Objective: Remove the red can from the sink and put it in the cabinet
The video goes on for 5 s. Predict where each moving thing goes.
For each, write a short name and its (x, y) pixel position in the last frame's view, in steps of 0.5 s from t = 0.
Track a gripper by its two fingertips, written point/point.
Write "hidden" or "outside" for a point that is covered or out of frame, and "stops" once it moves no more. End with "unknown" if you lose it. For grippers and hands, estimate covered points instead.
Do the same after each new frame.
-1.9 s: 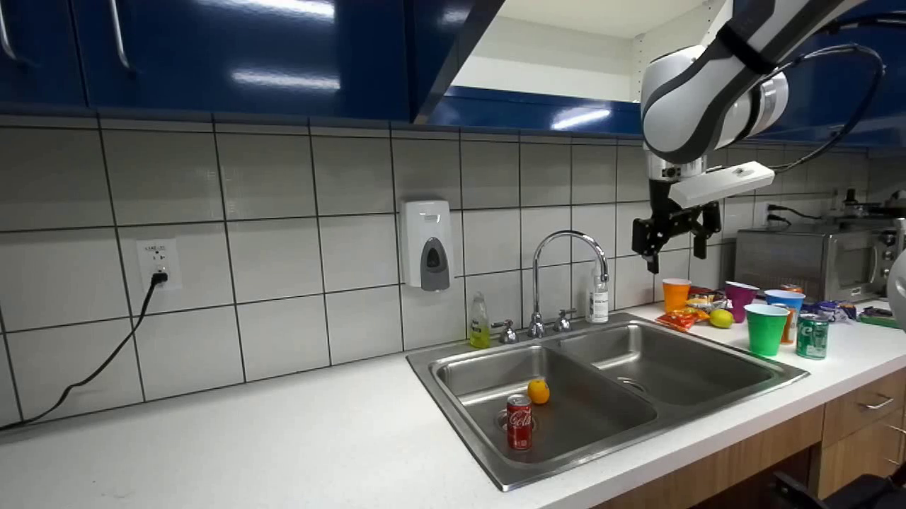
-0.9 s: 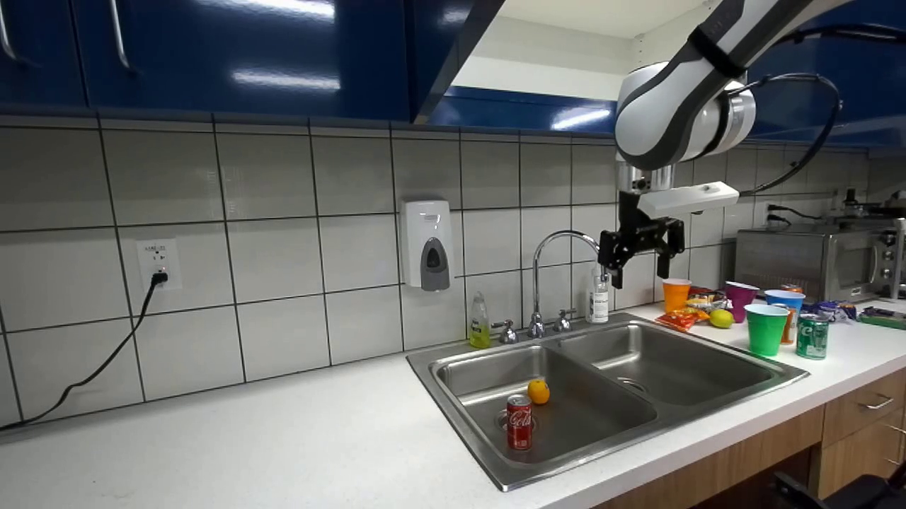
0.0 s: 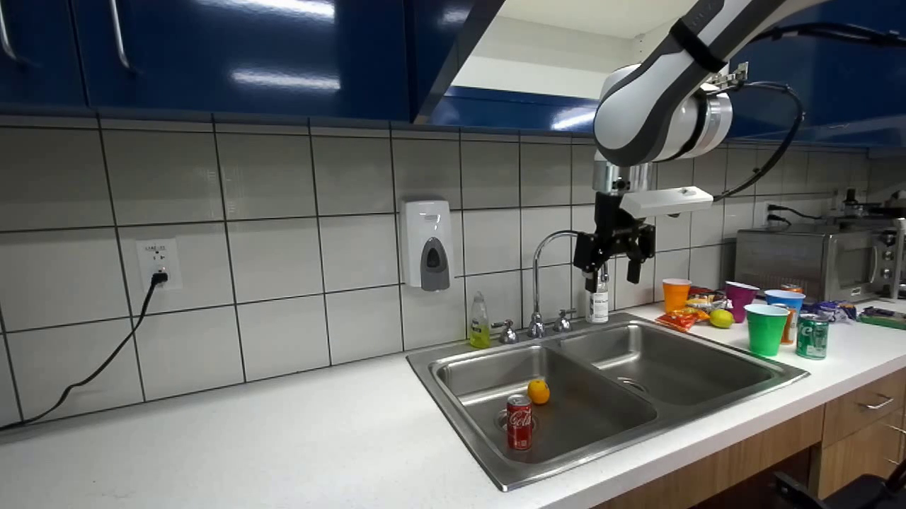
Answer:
gripper: (630, 282)/(593, 291) (628, 301)/(592, 312) (618, 331)/(584, 343) (614, 355)/(582, 370) (612, 376)/(581, 393) (598, 385)/(568, 402) (582, 391)/(551, 408) (569, 394)/(538, 412) (564, 402)/(530, 417) stops

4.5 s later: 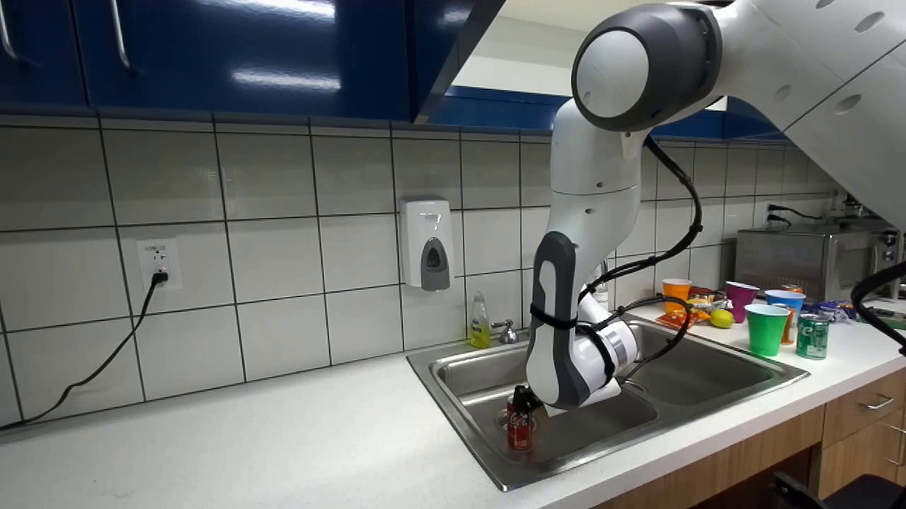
gripper: (564, 407)/(529, 421) (561, 406)/(527, 422) (553, 406)/(520, 421) (550, 411)/(517, 427) (547, 414)/(514, 429) (540, 412)/(508, 427) (536, 409)/(504, 424) stops

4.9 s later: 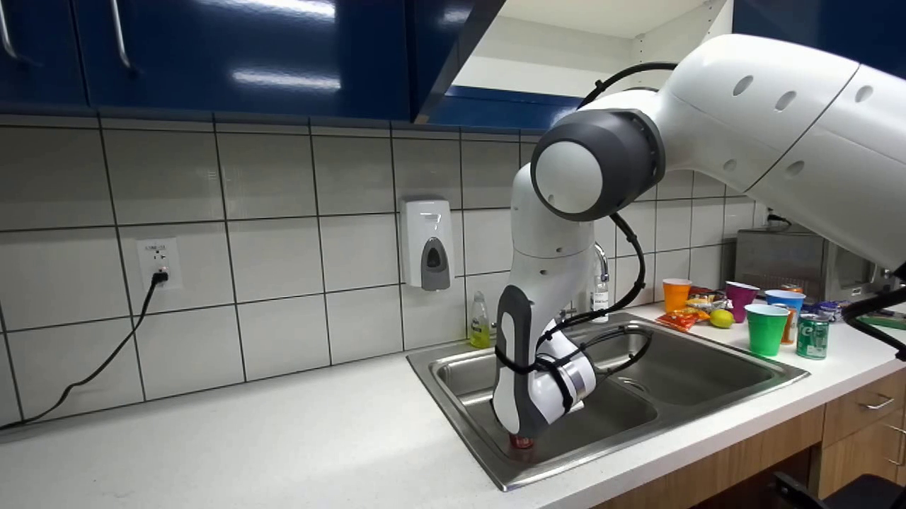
red soda can: (522, 421) (525, 420) (526, 417) (521, 404) (524, 385) (522, 370) (527, 357) (532, 345) (538, 333) (546, 331) (560, 324)
gripper: (530, 412)/(508, 422) (535, 411)/(514, 422) (537, 407)/(515, 417) (530, 394)/(509, 404) (534, 378)/(513, 388) (532, 363)/(513, 374) (534, 349)/(514, 360) (540, 335)/(521, 345) (546, 326)/(526, 336) (555, 323)/(535, 333) (569, 317)/(550, 329)

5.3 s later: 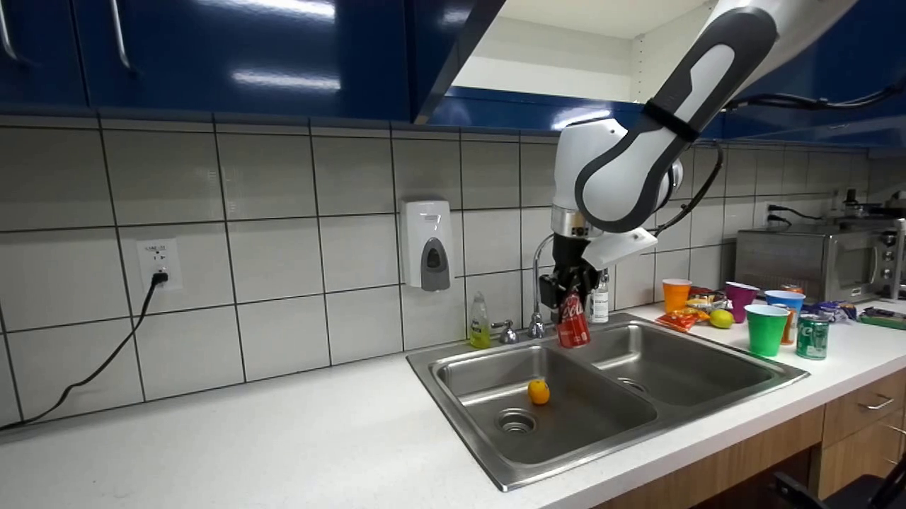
red soda can: (569, 320) (574, 303) (581, 278) (581, 255) (580, 231) (579, 207) (580, 189) (580, 174) (580, 165) (582, 153) (586, 138)
gripper: (577, 310)/(557, 321) (582, 294)/(560, 304) (590, 270)/(568, 279) (591, 248)/(569, 257) (591, 223)/(569, 232) (590, 201)/(568, 209) (591, 181)/(568, 189) (591, 167)/(568, 174) (590, 159)/(566, 166) (592, 150)/(569, 157) (597, 133)/(572, 140)

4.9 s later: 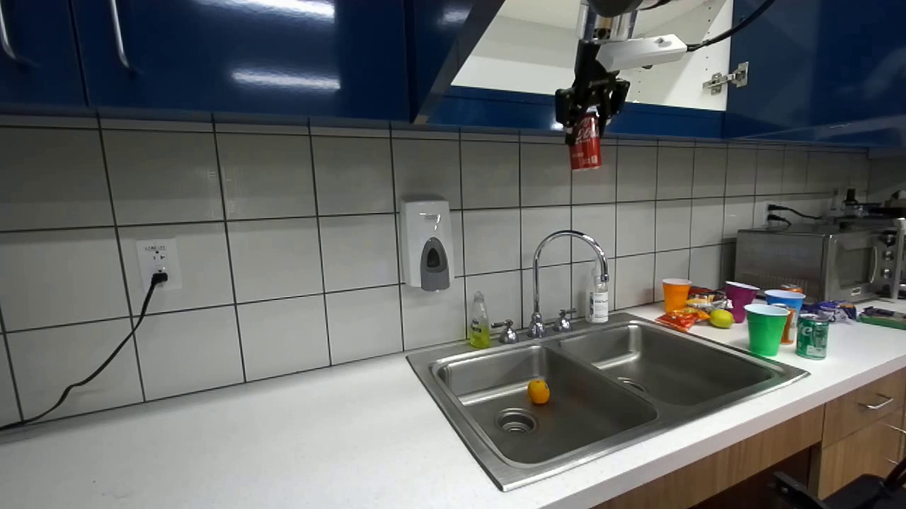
red soda can: (585, 141) (587, 128) (588, 115) (590, 100) (592, 87) (593, 85) (592, 85) (591, 85) (588, 82) (580, 73) (572, 64)
gripper: (596, 138)/(572, 145) (598, 125)/(574, 131) (599, 110)/(575, 116) (602, 95)/(577, 101) (605, 82)/(580, 88) (605, 82)/(580, 88) (605, 82)/(580, 88) (604, 87)/(579, 93) (602, 76)/(577, 82) (596, 67)/(570, 73) (584, 58)/(560, 64)

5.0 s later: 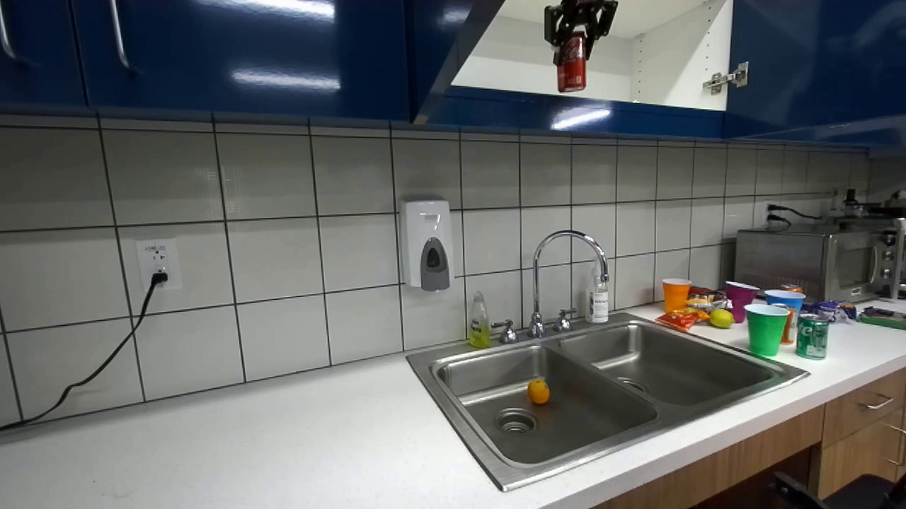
red soda can: (572, 64) (564, 47) (558, 55) (553, 58) (549, 61) (545, 68) (544, 76) stops
gripper: (584, 58)/(560, 64) (576, 42)/(552, 47) (569, 51)/(546, 57) (565, 53)/(542, 59) (561, 58)/(539, 63) (557, 65)/(535, 69) (557, 73)/(534, 77) (558, 76)/(534, 79) (564, 69)/(531, 73) (565, 58)/(531, 60) (575, 39)/(540, 40)

